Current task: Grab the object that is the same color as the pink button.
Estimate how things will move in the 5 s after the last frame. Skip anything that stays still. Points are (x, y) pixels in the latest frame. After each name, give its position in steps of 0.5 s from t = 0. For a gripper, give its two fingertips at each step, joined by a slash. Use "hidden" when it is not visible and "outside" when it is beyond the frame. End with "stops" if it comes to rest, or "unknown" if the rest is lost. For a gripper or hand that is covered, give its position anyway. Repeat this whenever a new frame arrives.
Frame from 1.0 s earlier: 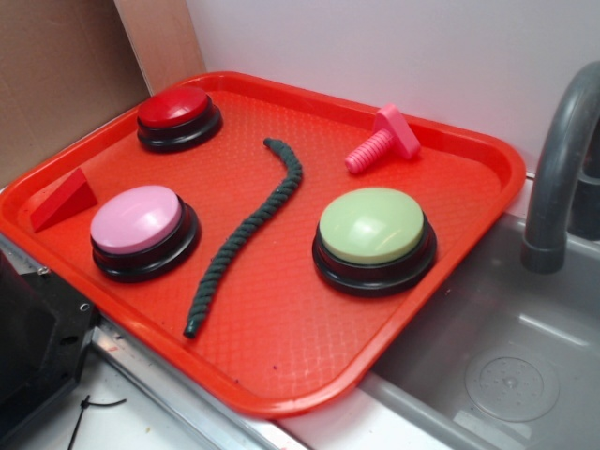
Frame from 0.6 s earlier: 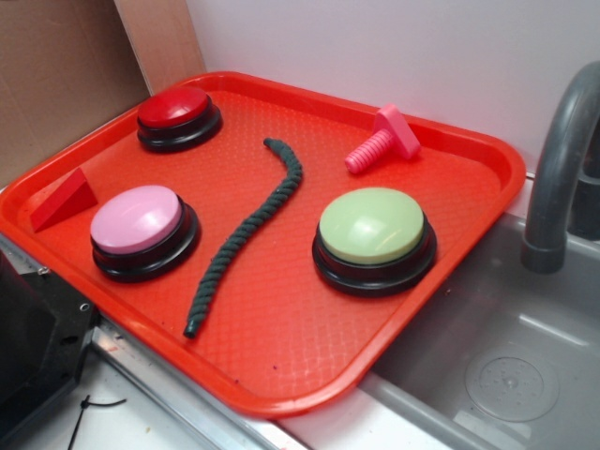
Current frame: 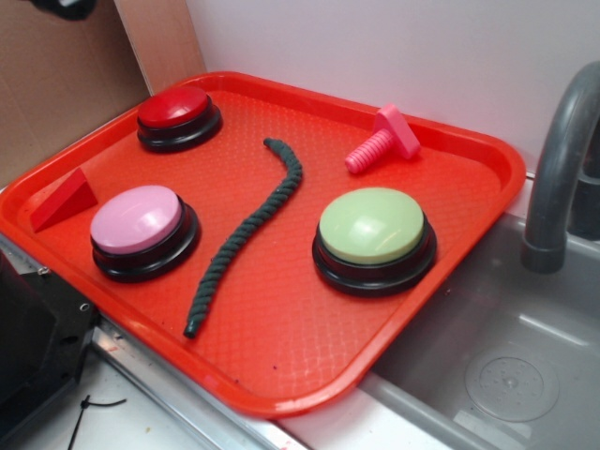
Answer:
pink toy bolt: (384, 140) (384, 140) (384, 140) (384, 140) (384, 140) (384, 140) (377, 134) (364, 130) (326, 75) (247, 8) hidden
robot's right gripper: outside/(87, 10) (126, 19)/(177, 35) (214, 62)/(261, 81) (291, 97)/(336, 120) (328, 120)/(370, 146) (339, 136)/(380, 166) (351, 142)/(379, 162) (350, 146)/(371, 160) (295, 85)/(317, 99) (201, 10)/(224, 16) outside

